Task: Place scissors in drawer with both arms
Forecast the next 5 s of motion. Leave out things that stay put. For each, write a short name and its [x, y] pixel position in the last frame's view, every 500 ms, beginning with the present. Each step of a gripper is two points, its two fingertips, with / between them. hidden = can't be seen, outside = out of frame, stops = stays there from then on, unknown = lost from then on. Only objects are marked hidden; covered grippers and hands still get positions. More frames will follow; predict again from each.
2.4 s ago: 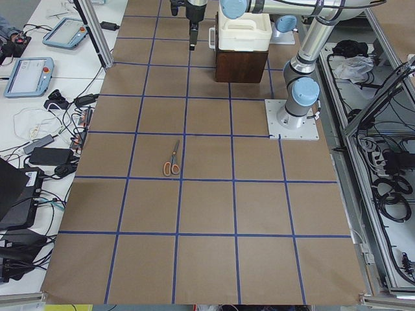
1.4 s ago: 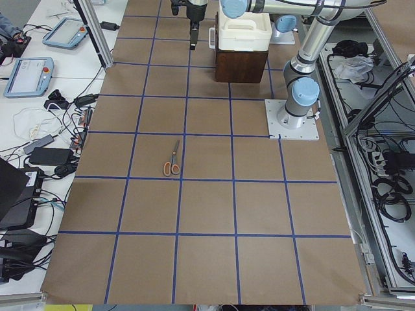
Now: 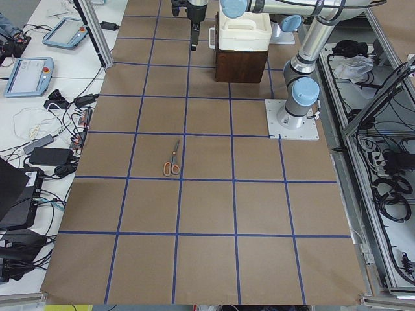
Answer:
robot's left gripper: [193, 51]/[193, 38] [192, 52]/[194, 39] [190, 65]/[197, 53] [190, 95]/[204, 83] [179, 120]/[197, 113] [167, 134]/[185, 134] [166, 147]/[184, 150] [167, 155]/[185, 157] [166, 158]/[183, 159] [166, 158]/[183, 159] [168, 159]/[179, 160]
robot's right gripper: [188, 15]/[201, 9] [189, 28]/[203, 22] [190, 35]/[205, 30] [191, 40]/[205, 35] [193, 41]/[207, 35] [195, 42]/[209, 36] [195, 43]/[209, 37] [198, 43]/[211, 37] stops

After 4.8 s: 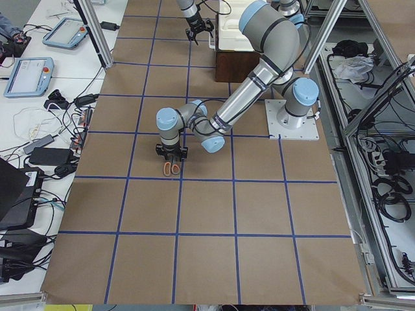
orange-handled scissors: [172, 161] [172, 161] [172, 160] [172, 144] [171, 127] [174, 107] [180, 84] [185, 61] [188, 50] stops
wooden drawer with white handle: [227, 41] [227, 41] [227, 41] [226, 41] [225, 41] [223, 41] [222, 41] [220, 41] [218, 41] [215, 41] [213, 41]
robot's left gripper: [167, 158]/[181, 160] [170, 159]/[177, 160] [169, 159]/[176, 159] [166, 150]/[174, 152] [168, 129]/[176, 130] [172, 95]/[180, 95] [179, 66]/[187, 66] [184, 52]/[192, 52] stops
robot's right gripper: [199, 45]/[212, 39] [199, 46]/[212, 40] [199, 47]/[212, 41] [198, 48]/[211, 41] [194, 48]/[208, 42] [193, 47]/[206, 41] [191, 47]/[205, 41] [187, 48]/[201, 42] [185, 48]/[199, 42] [182, 48]/[196, 43] [179, 47]/[193, 42]

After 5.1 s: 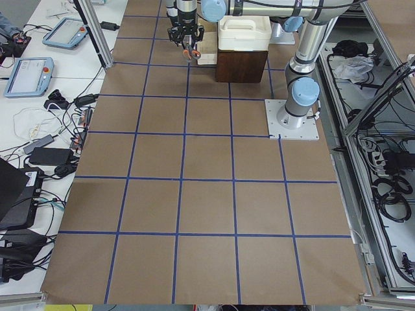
wooden drawer with white handle: [212, 41] [210, 41] [208, 41] [206, 41] [204, 41] [203, 41] stops
robot's right gripper: [179, 47]/[193, 42] [178, 47]/[192, 42] [176, 48]/[190, 42] [173, 48]/[187, 43] [172, 48]/[186, 42] [171, 46]/[184, 41] [170, 47]/[184, 42] [170, 47]/[183, 42] [169, 47]/[182, 42] [169, 48]/[182, 42] [169, 41]/[182, 35]

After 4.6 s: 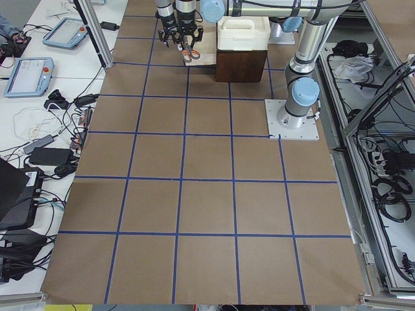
orange-handled scissors: [189, 49] [189, 50] [189, 50] [193, 43] [194, 40] [196, 36] [198, 35] [200, 35] [202, 36] [204, 39] [205, 43]
robot's left gripper: [184, 51]/[191, 50] [184, 51]/[191, 50] [184, 52]/[192, 51] [188, 45]/[196, 44] [193, 38]/[200, 37] [192, 35]/[199, 34] [196, 36]/[202, 35] [199, 37]/[205, 36] [200, 37]/[206, 37] [202, 38]/[208, 38] [203, 39]/[209, 38]
robot's right gripper: [169, 48]/[182, 42] [169, 40]/[181, 33] [169, 21]/[177, 14] outside outside outside outside outside outside outside outside

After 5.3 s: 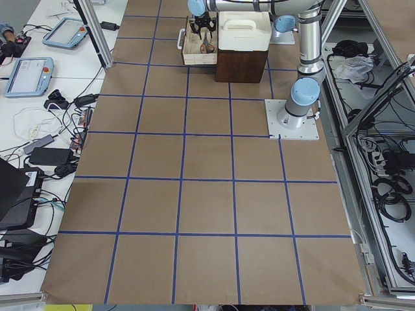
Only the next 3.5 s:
robot's left gripper: [203, 40]/[210, 39] [199, 37]/[213, 35] [189, 33]/[205, 31] [179, 38]/[193, 32] [175, 43]/[183, 33] [184, 39]/[188, 27] [189, 42]/[191, 29] [190, 42]/[192, 29]

